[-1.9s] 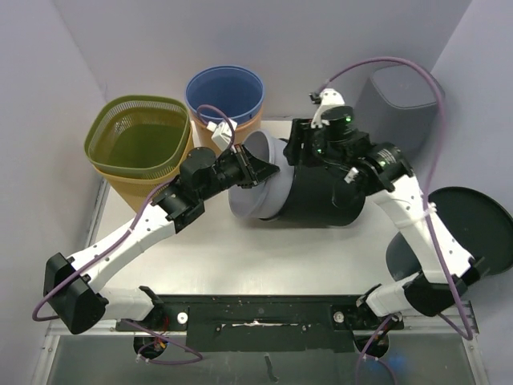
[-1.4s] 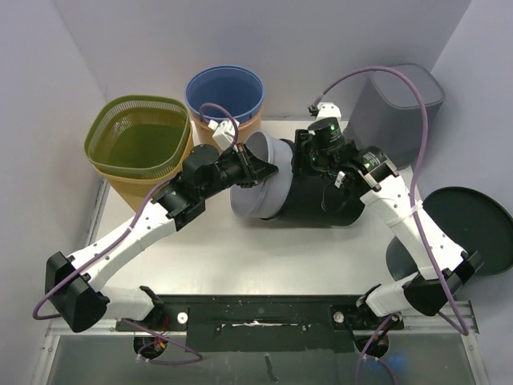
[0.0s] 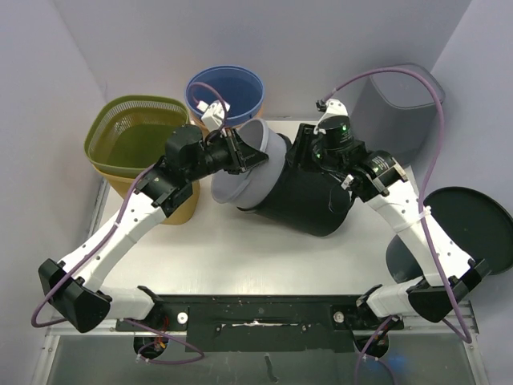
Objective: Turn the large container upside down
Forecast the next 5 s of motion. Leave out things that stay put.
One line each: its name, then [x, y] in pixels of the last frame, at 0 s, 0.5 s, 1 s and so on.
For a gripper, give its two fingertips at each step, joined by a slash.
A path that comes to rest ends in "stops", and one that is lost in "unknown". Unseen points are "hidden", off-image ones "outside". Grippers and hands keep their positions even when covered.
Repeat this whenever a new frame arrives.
large black ribbed bin: [299, 187] [294, 178] [285, 174] [275, 179] [273, 174] [283, 180] [273, 184] [278, 190] [269, 143] [280, 169] [293, 181]
light grey round bin: [271, 174] [267, 163] [261, 157] [254, 160] [249, 154] [260, 159] [256, 164] [259, 169] [242, 128] [255, 154] [268, 167]
robot's left gripper: [265, 153]/[265, 153] [252, 126]/[253, 126] [262, 133]/[262, 133] [263, 142]/[263, 142] [246, 127]/[247, 127] [254, 127]/[255, 127] [264, 144]/[264, 144] [263, 143]/[264, 143] [229, 107]/[230, 108] [250, 133]/[251, 134] [250, 129]/[250, 129]
robot's right gripper: [291, 155]/[302, 157] [306, 162]/[322, 162] [284, 136]/[307, 135] [285, 151]/[302, 151] [301, 158]/[319, 157] [299, 126]/[326, 124] [281, 148]/[307, 145] [295, 156]/[319, 155] [314, 170]/[341, 170] [332, 157]/[363, 161] [320, 161]/[350, 165]

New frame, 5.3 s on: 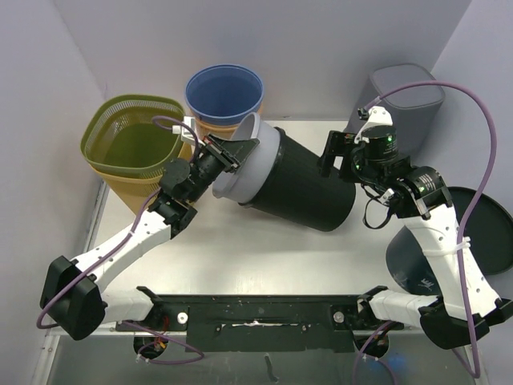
large black ribbed bin: [300, 181] [297, 190] [308, 196] [323, 203] [320, 203] [317, 202] [314, 199] [311, 196] [308, 194] [306, 184] [303, 180]
light grey round bin: [274, 169] [273, 180] [285, 196] [299, 204] [297, 204] [294, 204] [292, 202] [290, 201] [288, 199] [288, 193] [285, 190]
robot's left gripper: [256, 138]/[257, 138] [256, 144]/[260, 140] [246, 170]/[258, 167] [261, 188]/[274, 188] [248, 183]/[262, 189] [248, 218]/[259, 226] [256, 229]/[265, 237] [259, 228]/[268, 236] [268, 232]/[271, 234] [271, 218]/[272, 218] [268, 209]/[268, 209]
robot's right gripper: [319, 162]/[349, 165] [319, 162]/[349, 166] [313, 169]/[343, 170] [301, 175]/[330, 174] [274, 186]/[287, 185] [280, 182]/[280, 182] [279, 176]/[279, 176] [279, 176]/[279, 176] [279, 175]/[279, 175] [264, 187]/[286, 181] [269, 190]/[298, 180]

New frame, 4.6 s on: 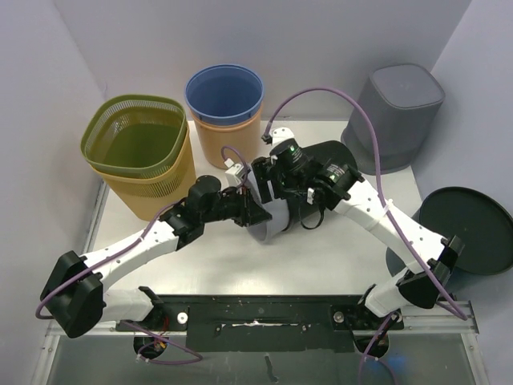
large black ribbed bin: [305, 183] [303, 180] [301, 178] [301, 177] [297, 176] [297, 179] [297, 182] [295, 183] [297, 183] stops
light grey round bin: [288, 192] [285, 189] [284, 188] [284, 188] [276, 185] [275, 186] stops
robot's left gripper: [271, 216]/[271, 216] [268, 209]/[268, 209] [266, 206]/[267, 206] [268, 207]/[268, 207] [261, 195]/[262, 195] [260, 191]/[260, 191] [254, 186]/[254, 186] stops
robot's right gripper: [262, 190]/[285, 182] [270, 191]/[300, 180] [268, 198]/[298, 188] [282, 192]/[311, 186] [281, 183]/[307, 183] [282, 181]/[306, 183] [300, 178]/[327, 180] [276, 168]/[304, 164] [274, 165]/[303, 159] [261, 168]/[290, 160] [272, 166]/[300, 161]

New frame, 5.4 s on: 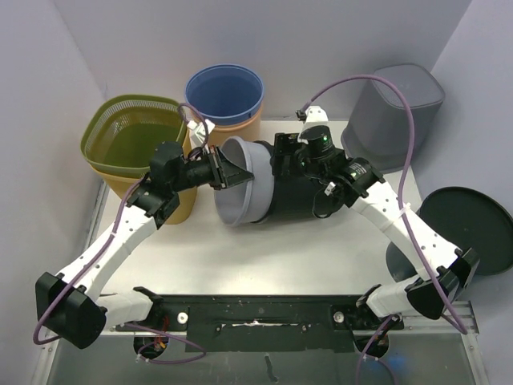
large black ribbed bin: [299, 181] [295, 177] [295, 179] [299, 178] [303, 176] [315, 180] [317, 182] [302, 180] [288, 177] [274, 177] [273, 177]
light grey round bin: [270, 180] [265, 173] [263, 171] [260, 165] [254, 157] [250, 153] [242, 162] [227, 200] [211, 237] [201, 245] [192, 249]
robot's left gripper: [253, 174]/[253, 174] [249, 166]/[250, 166] [248, 165]/[248, 165] [247, 158]/[247, 158] [244, 152]/[244, 152] [240, 139]/[241, 139] [228, 122]/[228, 123] [227, 148]/[227, 148] [234, 149]/[234, 149] [257, 164]/[258, 165] [255, 169]/[262, 174]
robot's right gripper: [275, 161]/[302, 159] [274, 157]/[300, 156] [276, 158]/[303, 157] [291, 157]/[320, 156] [298, 158]/[328, 158] [310, 170]/[340, 168] [317, 186]/[346, 183] [320, 193]/[349, 191] [321, 189]/[354, 189] [301, 185]/[332, 179] [285, 197]/[314, 183]

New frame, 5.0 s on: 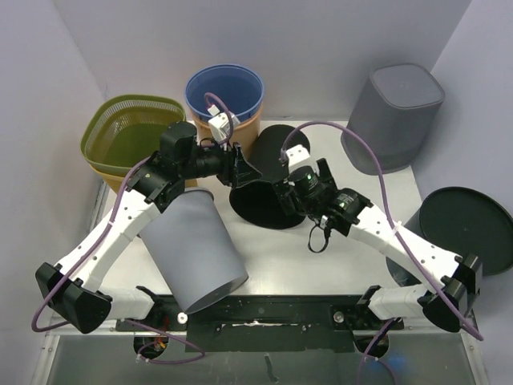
large black ribbed bin: [273, 177] [290, 174] [299, 174] [296, 173] [292, 171] [294, 169] [296, 169] [298, 167] [299, 166] [295, 162] [288, 162]
light grey round bin: [192, 249] [189, 252] [189, 253] [194, 250] [200, 248] [205, 243] [211, 240] [220, 235] [229, 231] stops
robot's left gripper: [255, 169]/[262, 174] [262, 176]/[268, 180] [276, 183]/[283, 187] [284, 188]/[290, 190] [284, 191]/[290, 193] [277, 179]/[283, 182] [271, 171]/[277, 172] [268, 165]/[276, 168] [262, 151]/[274, 153] [246, 135]/[259, 137] [236, 123]/[245, 123]
robot's right gripper: [290, 196]/[319, 183] [331, 191]/[362, 200] [329, 179]/[338, 202] [325, 174]/[320, 198] [322, 170]/[319, 178] [321, 163]/[319, 167] [317, 158]/[312, 171] [310, 160]/[310, 160] [312, 171]/[312, 172] [312, 173]/[312, 174] [310, 183]/[310, 183]

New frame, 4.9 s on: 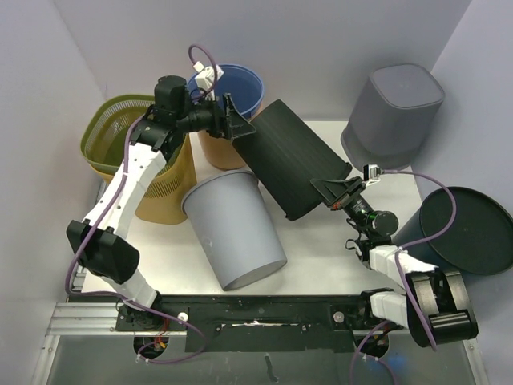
large black ribbed bin: [290, 160] [285, 169] [285, 170] [285, 170] [284, 169] [286, 168] [289, 167] [290, 165] [290, 164] [296, 171] [304, 178]
light grey round bin: [234, 229] [221, 236] [205, 243] [195, 249] [188, 253] [191, 252] [197, 248] [204, 244] [212, 239] [223, 234] [229, 231]
robot's left gripper: [243, 126]/[254, 128] [242, 124]/[250, 125] [246, 134]/[256, 136] [248, 131]/[257, 131] [254, 129]/[261, 128] [266, 131]/[272, 130] [300, 148]/[305, 149] [250, 136]/[258, 134] [245, 156]/[255, 153] [245, 162]/[255, 158] [254, 152]/[265, 150]
robot's right gripper: [311, 180]/[310, 181] [308, 186]/[307, 187] [307, 187]/[307, 188] [305, 184]/[305, 184] [302, 183]/[301, 185] [303, 179]/[312, 189] [303, 192]/[318, 204] [307, 164]/[326, 173] [323, 163]/[323, 163] [325, 176]/[326, 176] [336, 183]/[338, 183]

